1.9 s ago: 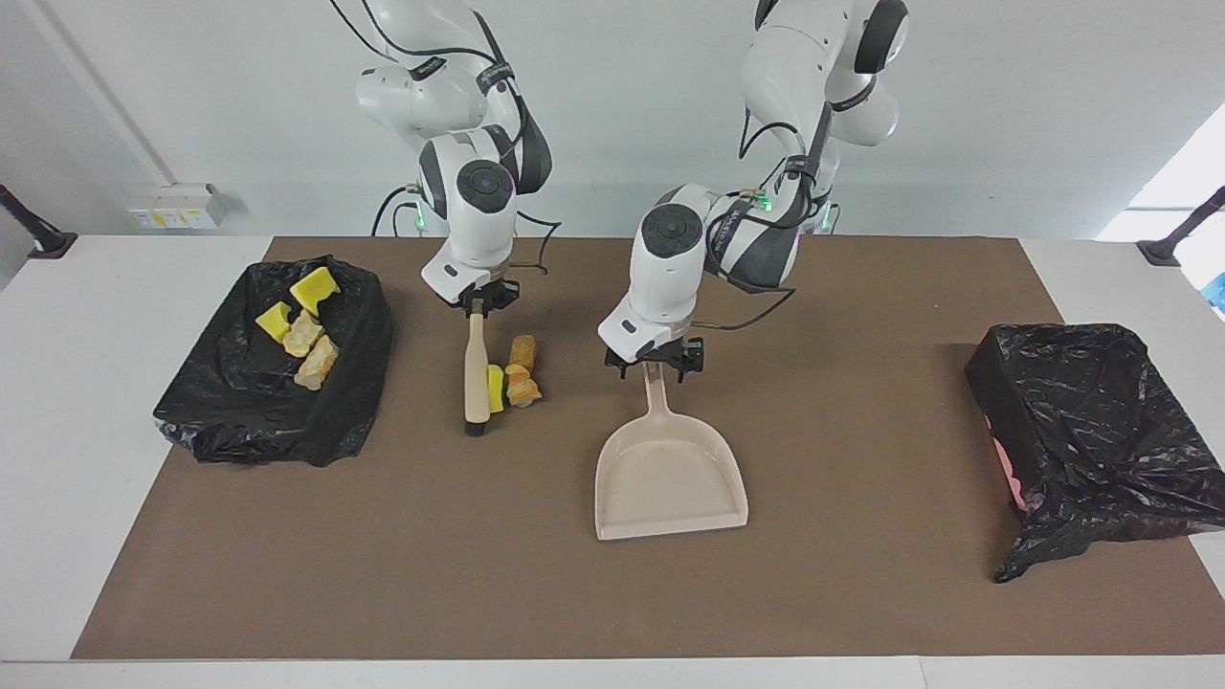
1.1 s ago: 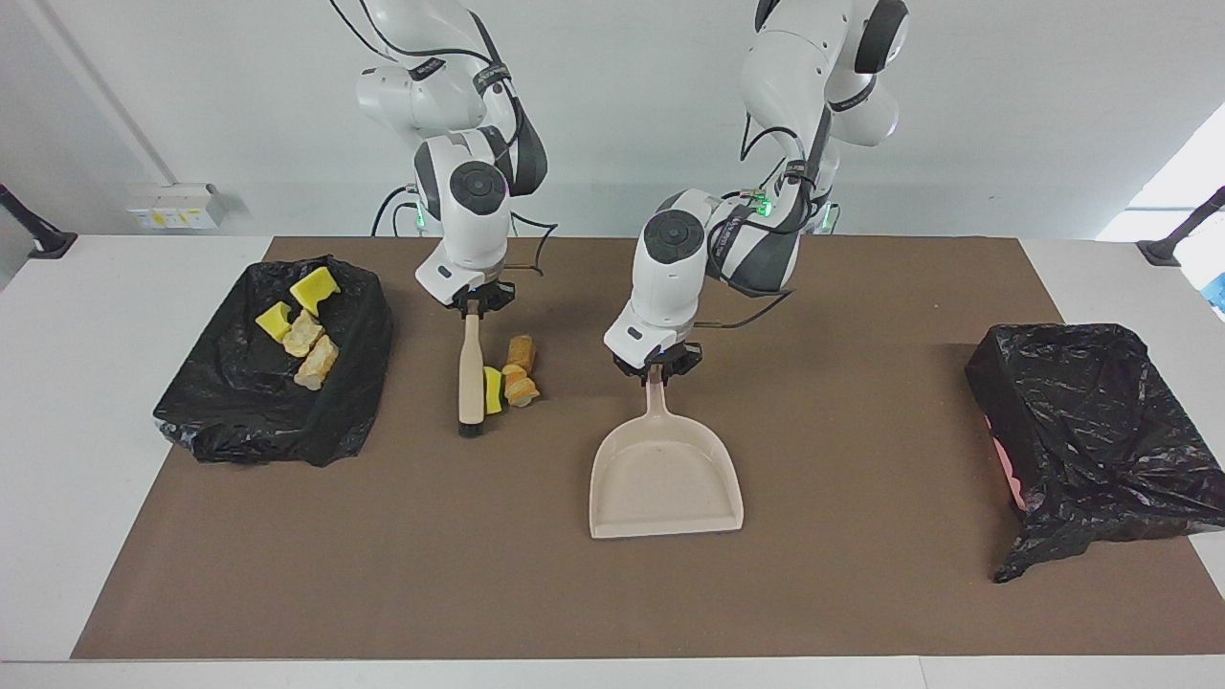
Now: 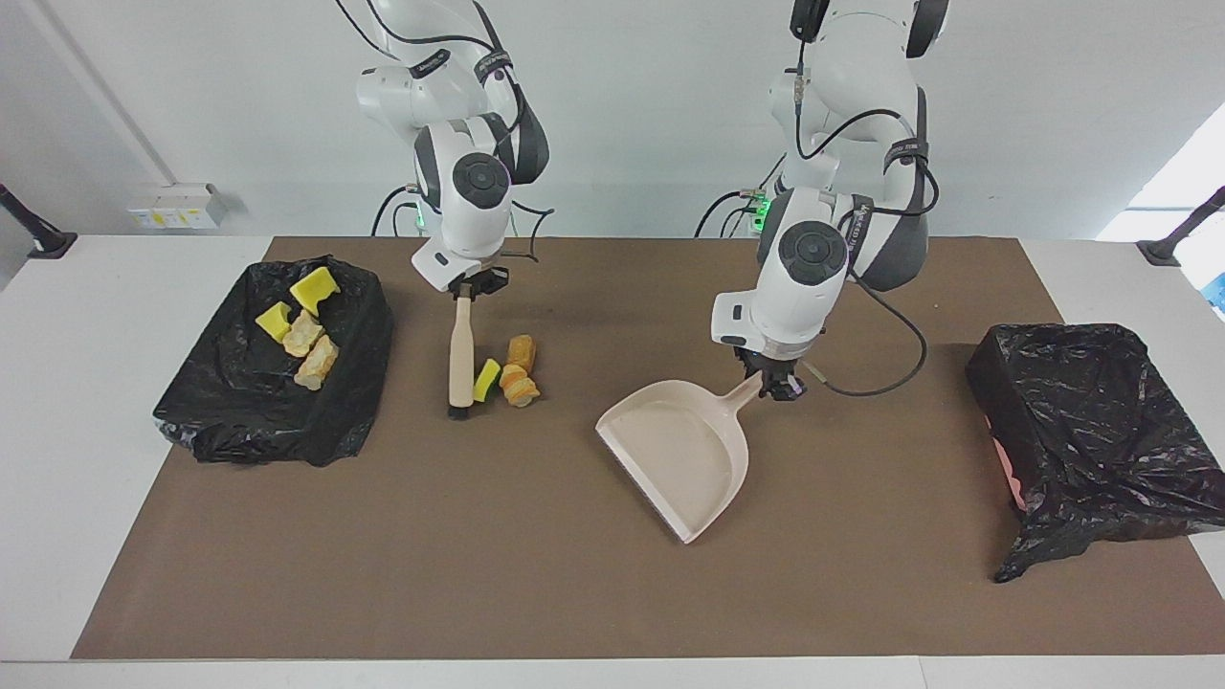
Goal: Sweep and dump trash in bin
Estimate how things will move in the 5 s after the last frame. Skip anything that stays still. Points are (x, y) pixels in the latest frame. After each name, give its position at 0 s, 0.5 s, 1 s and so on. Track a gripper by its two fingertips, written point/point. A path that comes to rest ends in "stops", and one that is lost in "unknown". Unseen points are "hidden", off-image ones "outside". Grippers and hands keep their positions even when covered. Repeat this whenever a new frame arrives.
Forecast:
beige hand brush: (461, 356) (475, 349) (487, 350) (535, 348) (595, 335) (600, 322) (599, 270) (611, 264) (616, 269) stops
beige dustpan: (680, 450) (656, 401) (641, 375) (637, 370) (633, 371) (633, 373) (684, 404) (773, 416) (831, 413) (980, 390) (1085, 389)
yellow sponge piece: (486, 381) (494, 368) (503, 362) (552, 353) (622, 345) (634, 348) (684, 385) (771, 399) (828, 396) (975, 372) (1078, 371)
brown oval bread roll: (521, 354) (521, 354) (524, 353) (571, 347) (624, 338) (630, 338) (681, 365) (767, 374) (822, 369) (965, 347) (1064, 348)
golden croissant piece: (519, 387) (520, 387) (525, 388) (564, 392) (626, 396) (640, 398) (699, 431) (792, 448) (850, 447) (1001, 423) (1101, 422)
robot's left gripper: (769, 375)/(778, 390) (741, 359)/(746, 373) (713, 342)/(716, 356) (711, 340)/(715, 353) (708, 343)/(712, 355) (725, 354)/(730, 367) (777, 376)/(784, 390) (868, 388)/(876, 404) (1011, 375)/(1022, 392) (1106, 360)/(1118, 376) outside
robot's right gripper: (454, 290)/(468, 291) (467, 281)/(480, 282) (478, 297)/(491, 296) (532, 297)/(545, 294) (584, 284)/(597, 280) (564, 237)/(578, 234) (585, 206)/(599, 206) (606, 216)/(619, 215) (611, 232)/(623, 231) stops

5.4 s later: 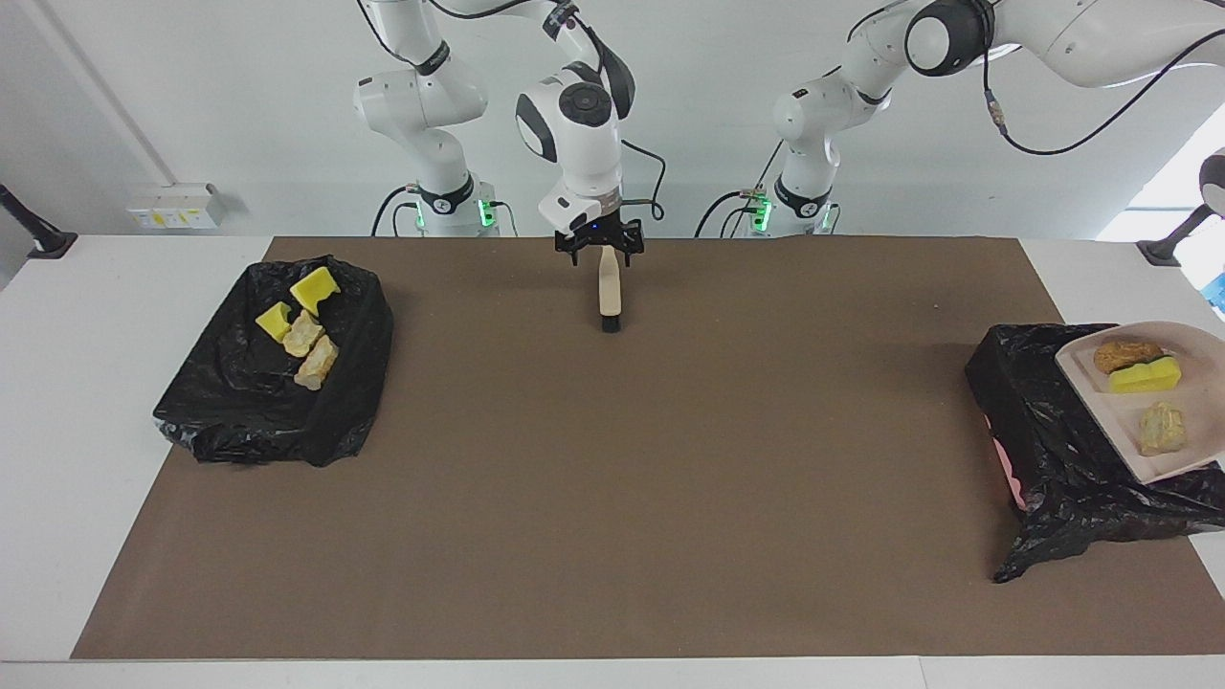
beige dustpan: (1152, 396) (1183, 389) (1185, 383) (1112, 401) (990, 442) (871, 467) (747, 459) (659, 447) (640, 443) stops
yellow sponge piece: (1145, 377) (1117, 394) (1099, 404) stops
brown oval bread roll: (1127, 356) (1099, 361) (1079, 363) stops
golden croissant piece: (1162, 429) (1127, 443) (1104, 450) (1104, 450) hidden (1104, 450) stops
robot's left gripper: outside outside outside (1209, 331)/outside (1039, 355)/(1061, 366) (861, 380)/(880, 387) (720, 362)/(737, 366) (645, 356)/(663, 359) (621, 344)/(639, 346) (618, 357)/(635, 356) (605, 356)/(649, 355)
robot's right gripper: (578, 263)/(625, 264) (541, 288)/(593, 293) (530, 276)/(585, 282) (473, 252)/(534, 257) (382, 238)/(447, 241) (286, 203)/(356, 206) (286, 209)/(353, 214) (266, 207)/(333, 213) stops

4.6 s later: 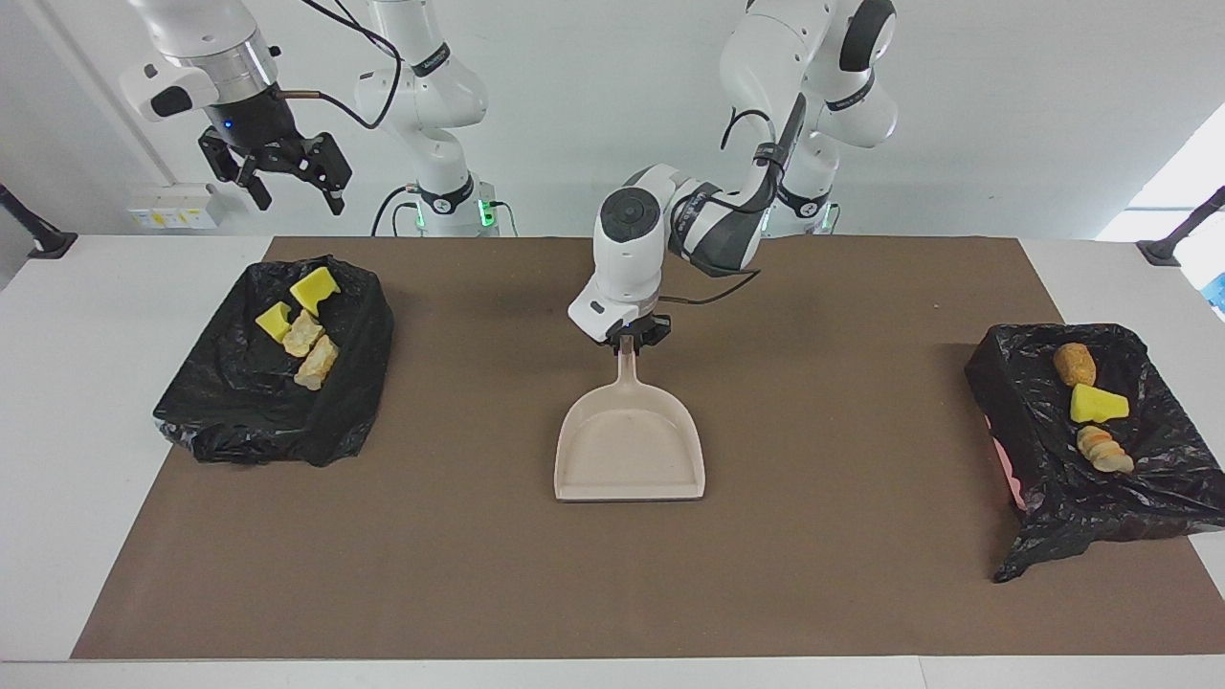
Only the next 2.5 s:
robot's left gripper: (618, 358)/(636, 358) (606, 357)/(658, 355) (698, 377)/(757, 374) (834, 364)/(897, 366) (935, 316)/(1002, 320) (951, 252)/(1019, 257)

